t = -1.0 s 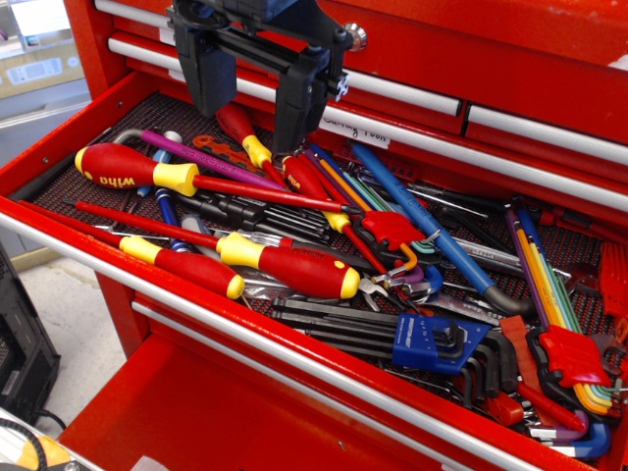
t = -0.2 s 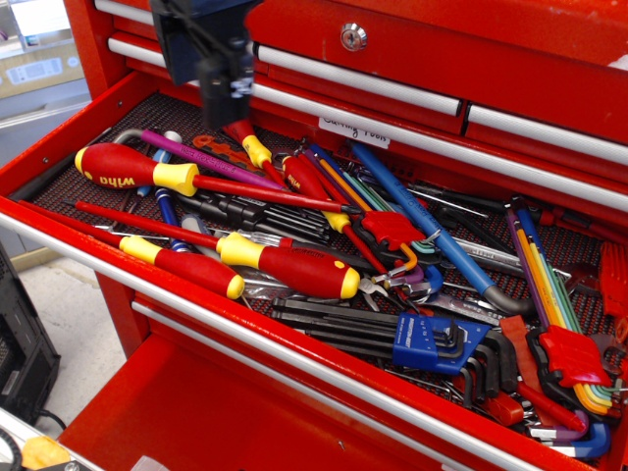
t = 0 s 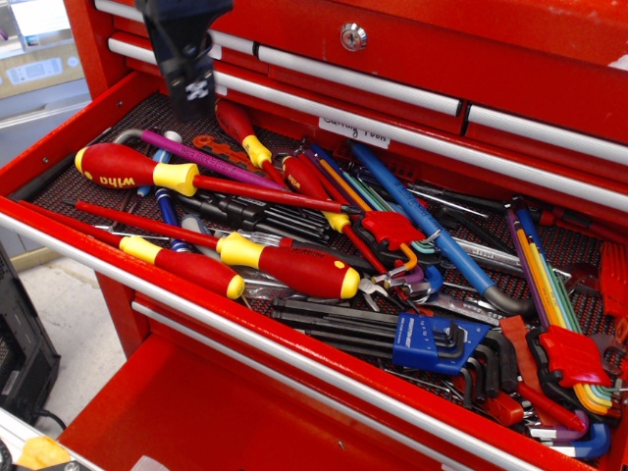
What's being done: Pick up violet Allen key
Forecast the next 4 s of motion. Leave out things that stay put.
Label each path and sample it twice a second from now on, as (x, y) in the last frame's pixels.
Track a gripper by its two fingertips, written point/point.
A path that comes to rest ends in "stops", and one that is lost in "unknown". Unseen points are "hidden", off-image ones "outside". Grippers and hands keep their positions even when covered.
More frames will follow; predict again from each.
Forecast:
violet Allen key: (205, 161) (205, 161) (205, 161) (205, 161) (205, 161) (203, 162) (200, 163) (186, 107) (172, 51)
large red and yellow screwdriver: (182, 178) (182, 178) (182, 178) (182, 178) (182, 178) (173, 188) (171, 193) (170, 199) (169, 204)
black robot gripper: (193, 121)/(181, 82) (178, 116)/(195, 81) (168, 129)/(205, 94) (165, 147)/(210, 117) (158, 164)/(207, 128) (169, 170)/(219, 135) (178, 170)/(207, 155) (164, 116)/(188, 98) (150, 62)/(170, 41)

